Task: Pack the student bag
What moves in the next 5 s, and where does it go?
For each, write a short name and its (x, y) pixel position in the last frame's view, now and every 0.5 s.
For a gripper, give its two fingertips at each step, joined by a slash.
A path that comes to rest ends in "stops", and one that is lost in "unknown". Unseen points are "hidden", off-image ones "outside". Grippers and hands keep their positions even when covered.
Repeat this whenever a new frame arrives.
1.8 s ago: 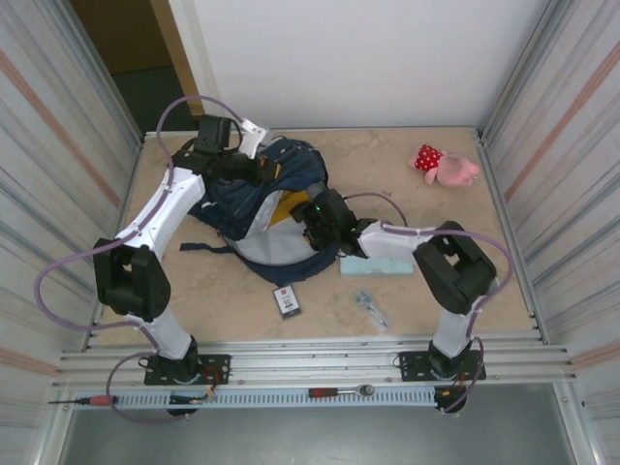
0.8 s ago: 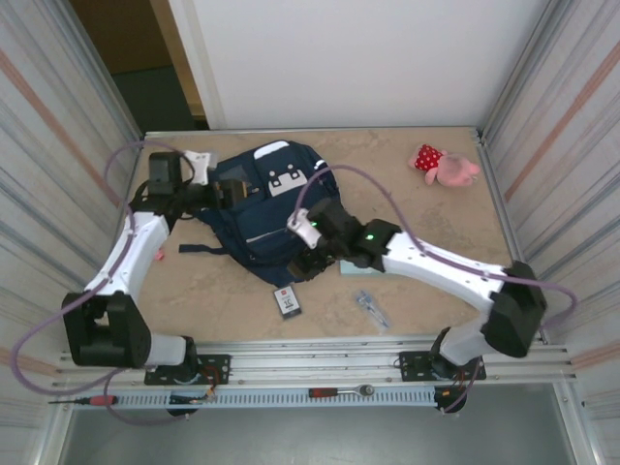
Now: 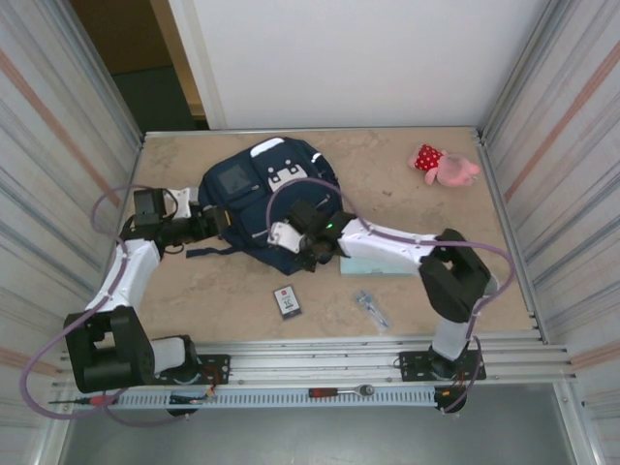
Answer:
navy blue backpack: (272, 202) (284, 193) (288, 193) (288, 194) (285, 196) (282, 199) (283, 201) (284, 201) (286, 201) (288, 203) (290, 207)
robot's left gripper: (212, 225)/(230, 219) (241, 230)/(256, 238) (245, 231)/(255, 236) (253, 229)/(254, 229) (275, 239)/(275, 240) (275, 242)/(276, 242) (271, 248)/(272, 248) (276, 252)/(277, 252) (301, 262)/(309, 269) (264, 230)/(274, 251) (292, 247)/(294, 271)
robot's right gripper: (294, 253)/(294, 253) (324, 212)/(324, 212) (327, 209)/(327, 209) (328, 208)/(328, 207) (321, 223)/(321, 223) (309, 222)/(327, 214) (319, 235)/(334, 251) (318, 241)/(319, 244) (316, 236)/(317, 238) (343, 233)/(345, 234) (348, 239)/(349, 240)

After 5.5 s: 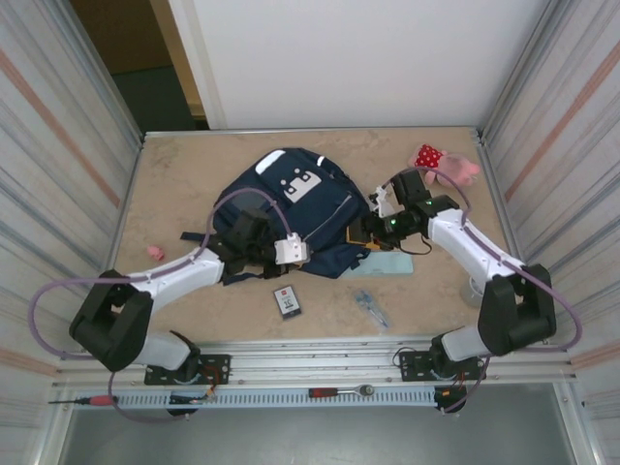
robot's left gripper: (304, 259)/(304, 261) (299, 255)/(299, 256) (298, 247)/(298, 248) (296, 249)/(296, 250) (292, 249)/(292, 250) (292, 249)/(292, 250) (292, 249)/(292, 251) (293, 252)/(293, 253) (287, 244)/(290, 265) (316, 250)/(323, 274) (317, 236)/(331, 263)
robot's right gripper: (346, 237)/(358, 242) (326, 248)/(340, 240) (293, 247)/(306, 239) (329, 240)/(330, 240) (329, 241)/(348, 241) (296, 240)/(319, 238) (316, 243)/(319, 243) (348, 237)/(349, 238) (347, 229)/(348, 229) (326, 224)/(327, 224) (329, 226)/(330, 227)

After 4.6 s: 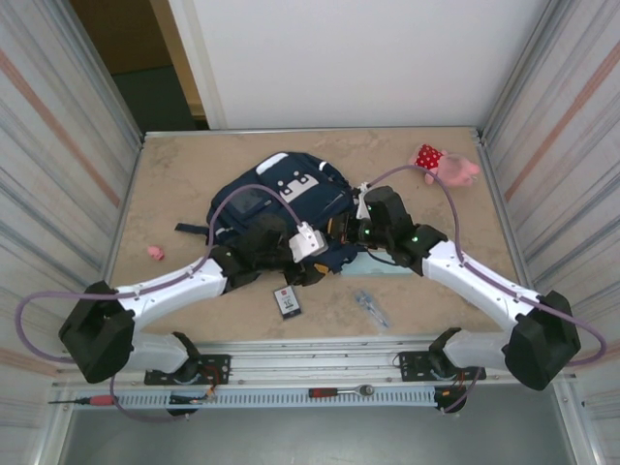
navy blue backpack: (284, 213) (283, 214) (284, 214) (282, 220) (280, 226) (276, 226) (274, 226) (274, 225) (265, 229) (260, 224) (259, 221)
robot's left gripper: (319, 247)/(327, 269) (314, 234)/(328, 263) (323, 246)/(324, 248) (314, 249)/(314, 251) (282, 248)/(284, 255) (309, 245)/(319, 273) (311, 223)/(330, 250) (323, 235)/(325, 237) (288, 235)/(289, 236) (275, 236)/(276, 237) (286, 224)/(287, 225)
robot's right gripper: (328, 225)/(329, 225) (328, 226)/(329, 226) (332, 226)/(332, 227) (335, 225)/(335, 226) (348, 214)/(349, 215) (327, 214)/(328, 214) (325, 215)/(326, 215) (326, 215)/(327, 215) (332, 198)/(332, 198) (326, 188)/(331, 192) (351, 185)/(365, 192)

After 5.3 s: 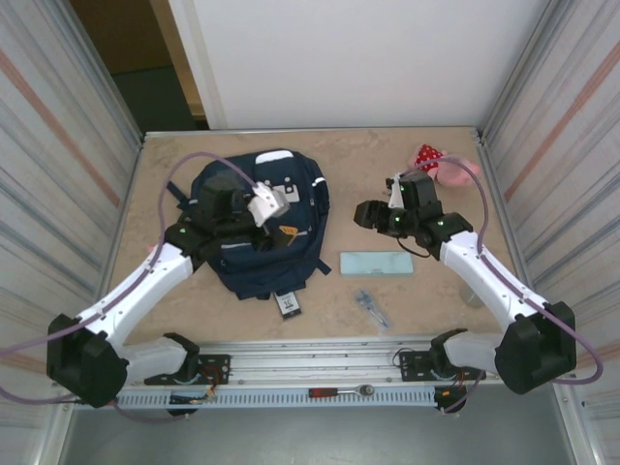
navy blue backpack: (262, 222) (261, 222) (261, 222) (262, 219) (259, 219) (260, 224) (268, 238) (277, 252) stops
robot's left gripper: (284, 208)/(296, 231) (273, 227)/(284, 252) (286, 233)/(291, 262) (287, 228)/(287, 229) (281, 212)/(282, 213) (281, 203)/(281, 204) (271, 195)/(272, 196) (280, 232)/(279, 234) (279, 241)/(279, 243) stops
robot's right gripper: (355, 213)/(371, 218) (336, 232)/(353, 235) (332, 232)/(349, 235) (332, 235)/(349, 238) (299, 243)/(317, 251) (313, 250)/(322, 256) (315, 236)/(334, 242) (351, 228)/(375, 221) (346, 252)/(355, 232) (340, 243)/(343, 234) (339, 245)/(342, 238)

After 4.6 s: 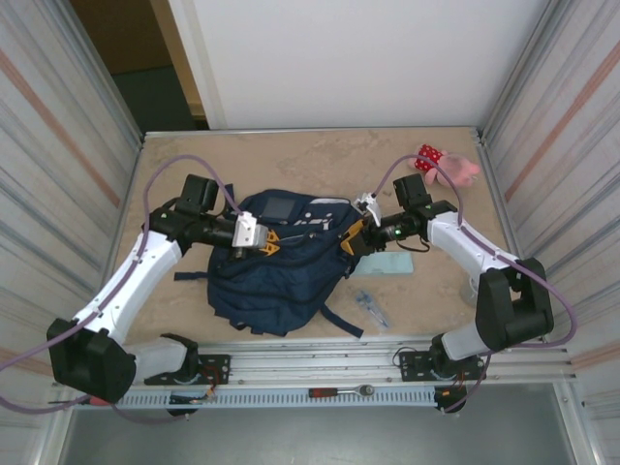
navy blue backpack: (280, 258) (280, 255) (280, 255) (282, 248) (285, 244) (287, 242) (287, 240) (282, 233) (276, 226) stops
robot's left gripper: (279, 245)/(279, 247) (281, 242)/(280, 244) (281, 241)/(281, 243) (286, 239)/(286, 240) (293, 235)/(294, 236) (297, 233)/(298, 235) (298, 232)/(298, 234) (295, 223)/(295, 225) (297, 217)/(297, 218) (288, 220)/(288, 222) (289, 220)/(289, 222)
robot's right gripper: (341, 244)/(343, 237) (339, 246)/(343, 238) (338, 238)/(342, 233) (339, 237)/(339, 237) (329, 245)/(329, 245) (330, 243)/(330, 243) (330, 239)/(330, 239) (332, 238)/(332, 238) (327, 231)/(335, 232) (327, 230)/(338, 218) (318, 238)/(321, 229)

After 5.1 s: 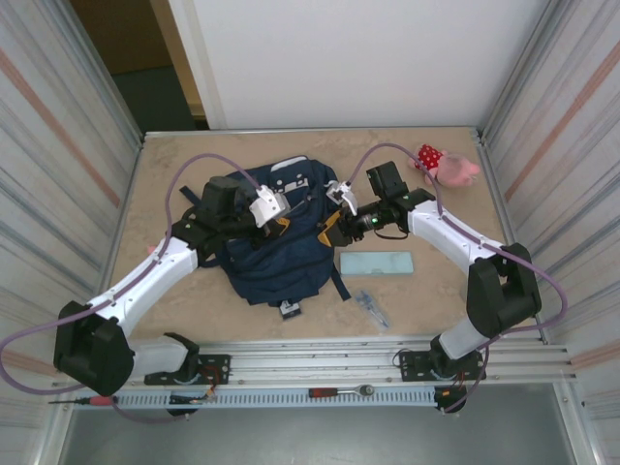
robot's left gripper: (289, 220)/(290, 221) (289, 219)/(290, 220) (290, 217)/(291, 219) (290, 214)/(290, 216) (291, 229)/(292, 231) (291, 230)/(292, 231) (291, 226)/(292, 227) (299, 213)/(300, 215) (304, 206)/(305, 207) (292, 205)/(293, 206) (295, 213)/(296, 214)
robot's right gripper: (318, 237)/(321, 230) (321, 229)/(321, 229) (325, 226)/(325, 226) (327, 225)/(328, 225) (324, 242)/(325, 243) (320, 241)/(325, 243) (324, 233)/(325, 233) (312, 234)/(313, 234) (304, 231)/(305, 231) (328, 211)/(340, 223) (308, 207)/(319, 221)

